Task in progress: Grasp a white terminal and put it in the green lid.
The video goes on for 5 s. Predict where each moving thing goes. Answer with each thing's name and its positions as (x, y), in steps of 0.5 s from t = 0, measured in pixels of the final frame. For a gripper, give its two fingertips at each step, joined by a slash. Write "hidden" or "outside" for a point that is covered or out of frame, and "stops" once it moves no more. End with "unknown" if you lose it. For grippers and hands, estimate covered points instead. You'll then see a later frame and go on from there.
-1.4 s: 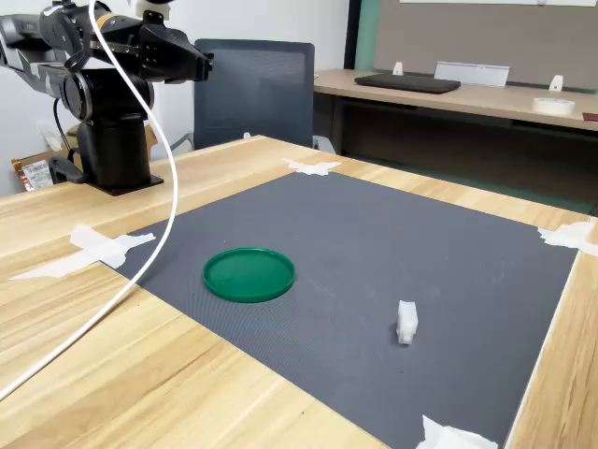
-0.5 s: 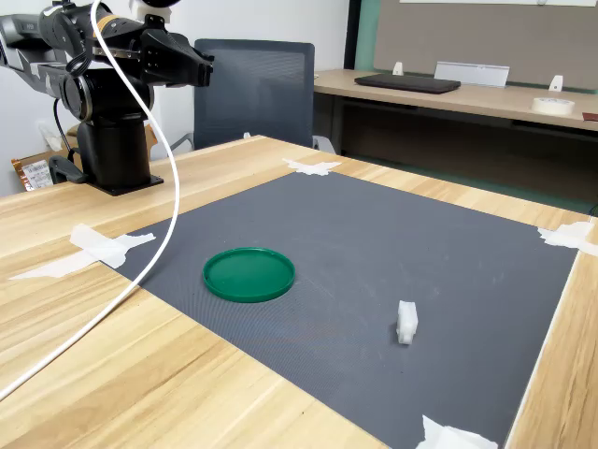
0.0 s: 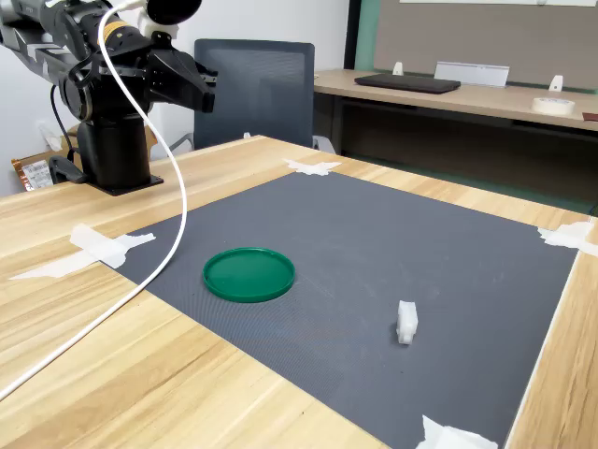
gripper: (210, 105)/(210, 105) (223, 104)/(223, 104) (246, 65)/(246, 65) (268, 51)/(268, 51) (290, 39)/(290, 39) (319, 24)/(319, 24) (348, 66)/(348, 66) (364, 95)/(369, 97) (369, 98)/(382, 111) (367, 146)/(384, 174) (376, 205)/(387, 249)

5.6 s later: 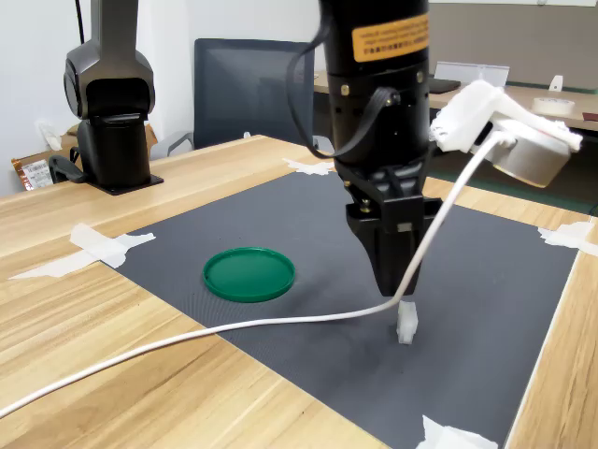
white terminal block: (407, 323) hidden hidden hidden hidden hidden hidden (417, 131) (334, 137) hidden hidden
gripper: (383, 240)/(394, 290) (394, 260)/(404, 313) (397, 286)/(407, 343) (403, 299)/(414, 357) (405, 312)/(411, 345) (405, 304)/(411, 336) (432, 218)/(443, 240) (408, 116)/(416, 124) (314, 146)/(315, 156) (235, 199)/(229, 214) (235, 220)/(232, 237)

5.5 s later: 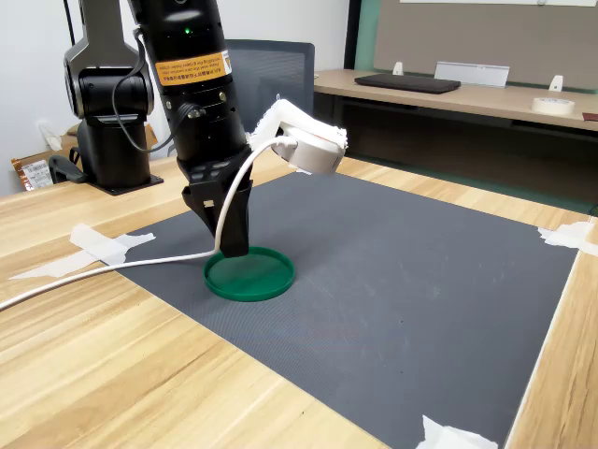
gripper: (240, 233)/(237, 252) (249, 225)/(246, 250) (257, 217)/(253, 240) (279, 163)/(277, 164) (301, 68)/(301, 68) outside outside outside (218, 53)/(218, 53) (220, 69)/(220, 69) (220, 69)/(220, 69)

